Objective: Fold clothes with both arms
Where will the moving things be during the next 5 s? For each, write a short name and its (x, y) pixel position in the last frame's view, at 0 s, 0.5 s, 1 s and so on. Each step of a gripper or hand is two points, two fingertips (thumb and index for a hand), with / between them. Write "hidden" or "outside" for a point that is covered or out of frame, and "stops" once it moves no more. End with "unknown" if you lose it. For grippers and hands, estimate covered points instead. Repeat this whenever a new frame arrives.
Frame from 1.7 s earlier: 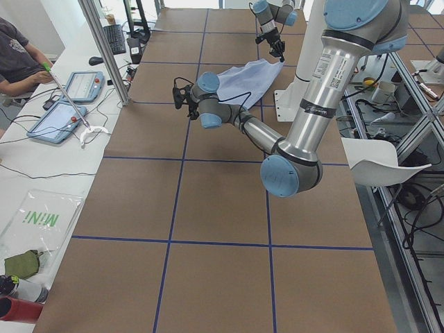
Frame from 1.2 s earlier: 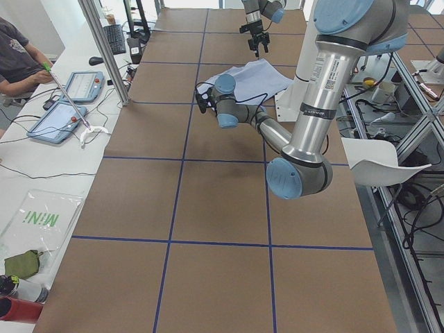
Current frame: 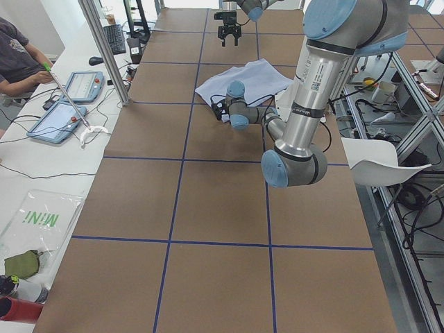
light blue garment: (244, 87) (243, 88) (238, 90) (226, 97) (211, 104) stops
robot's left gripper: (231, 123)/(227, 114) (227, 121)/(226, 120) (213, 120)/(213, 120) (183, 121)/(183, 121) (162, 121)/(162, 120) (166, 122)/(163, 110) (169, 126)/(166, 112) stops
robot's right gripper: (225, 48)/(236, 46) (224, 47)/(236, 46) (224, 47)/(236, 46) (224, 47)/(236, 46) (224, 50)/(235, 49) (227, 66)/(238, 65) (237, 81)/(248, 80) (242, 87)/(253, 86) (244, 89)/(255, 88) (246, 89)/(256, 88) (248, 90)/(258, 88)

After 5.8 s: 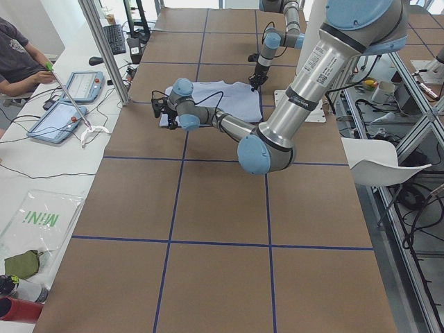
human hand on the right: (49, 63)/(53, 67) (33, 50)/(35, 50) (17, 36)/(16, 34) (2, 24)/(0, 19) (3, 25)/(0, 20) (5, 27)/(2, 22) (23, 38)/(24, 35) (42, 48)/(46, 48) (51, 53)/(57, 55) stops
robot's left gripper: (169, 128)/(166, 114) (172, 127)/(168, 114) (203, 122)/(197, 109) (238, 120)/(230, 109) (255, 123)/(247, 114) (260, 123)/(254, 117) (262, 122)/(259, 118) (262, 121)/(260, 119) (262, 110)/(262, 110) (259, 89)/(259, 89) (228, 83)/(228, 83)
robot's right gripper: (252, 91)/(256, 91) (254, 89)/(254, 89) (255, 88)/(255, 88) (256, 88)/(256, 88) (256, 88)/(256, 88) (256, 88)/(256, 88) (256, 88)/(256, 88) (256, 88)/(256, 88) (259, 85)/(260, 85) (258, 68)/(258, 68) (235, 64)/(235, 64)

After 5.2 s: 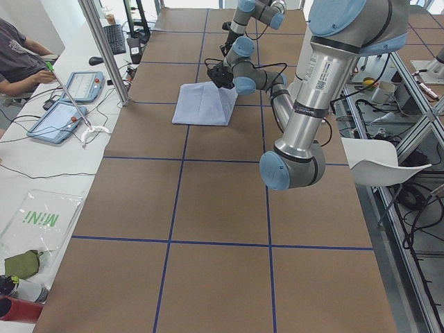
light blue garment: (206, 102) (203, 102) (201, 102) (196, 101) (192, 100) stops
robot's left gripper: (219, 86)/(219, 85) (200, 91)/(200, 91) (187, 100)/(186, 100) (178, 106)/(178, 106) (172, 108)/(171, 107) (164, 116)/(160, 109) (161, 119)/(155, 103) (160, 132)/(159, 115) (152, 162)/(159, 145) (138, 194)/(151, 175) (138, 206)/(152, 185)
robot's right gripper: (227, 65)/(227, 65) (212, 69)/(212, 69) (199, 78)/(200, 78) (189, 83)/(189, 83) (184, 84)/(184, 84) (177, 79)/(180, 79) (169, 72)/(181, 69) (173, 57)/(183, 53) (182, 35)/(187, 30) (198, 19)/(199, 14) (212, 11)/(212, 6)

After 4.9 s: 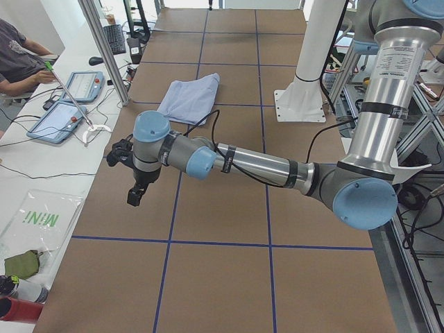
robot's left gripper: (136, 203)/(150, 182) (149, 228)/(161, 204) (154, 238)/(165, 214) (167, 245)/(177, 221) (173, 228)/(181, 204) (177, 207)/(186, 185) (178, 203)/(186, 181) stops
robot's right gripper: (211, 12)/(211, 7) (213, 10)/(213, 5) (213, 10)/(213, 5) (215, 9)/(215, 4) (217, 9)/(218, 4) (218, 10)/(219, 4) (219, 11)/(220, 5) stops

